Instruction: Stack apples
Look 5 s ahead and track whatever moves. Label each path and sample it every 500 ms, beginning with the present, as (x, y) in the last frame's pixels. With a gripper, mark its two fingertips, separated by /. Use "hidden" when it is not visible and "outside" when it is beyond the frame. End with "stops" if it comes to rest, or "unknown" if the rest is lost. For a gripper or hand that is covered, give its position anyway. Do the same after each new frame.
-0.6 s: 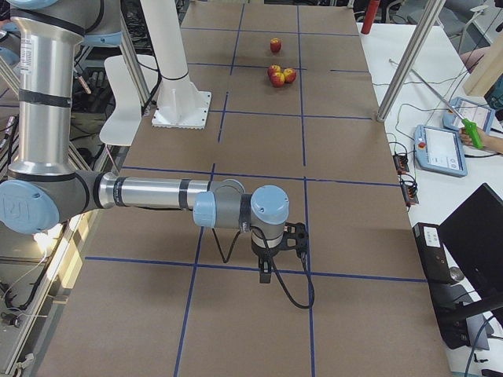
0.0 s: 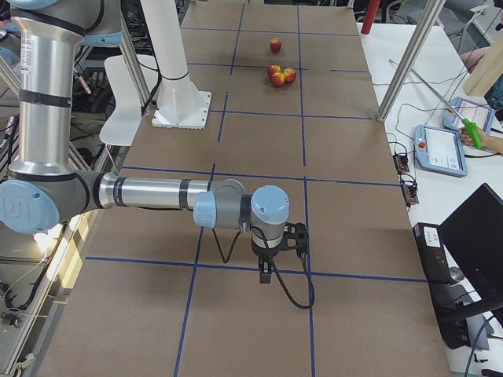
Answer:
red-yellow apple: (276, 46) (276, 46) (276, 46) (276, 46) (276, 46) (276, 46) (275, 46) (278, 52) (283, 59) (281, 63) (281, 65)
right gripper: outside outside (285, 30)/(285, 25) (283, 36)/(283, 31) (281, 42)/(281, 37) (278, 48)/(278, 44) (278, 48)/(278, 43) (282, 54)/(282, 50) (286, 62)/(286, 57) stops

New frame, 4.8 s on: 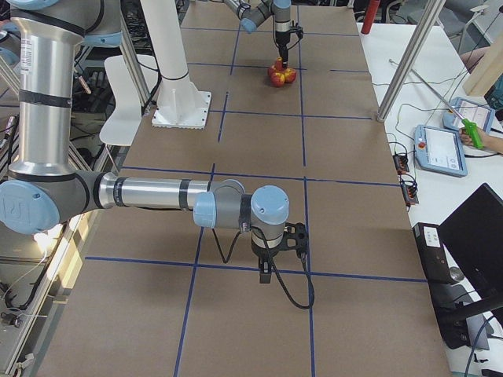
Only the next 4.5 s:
right gripper: (284, 68)/(284, 63) (286, 61)/(286, 56) (288, 54)/(288, 49) (290, 47)/(290, 42) (285, 23)/(285, 18) outside outside outside outside outside

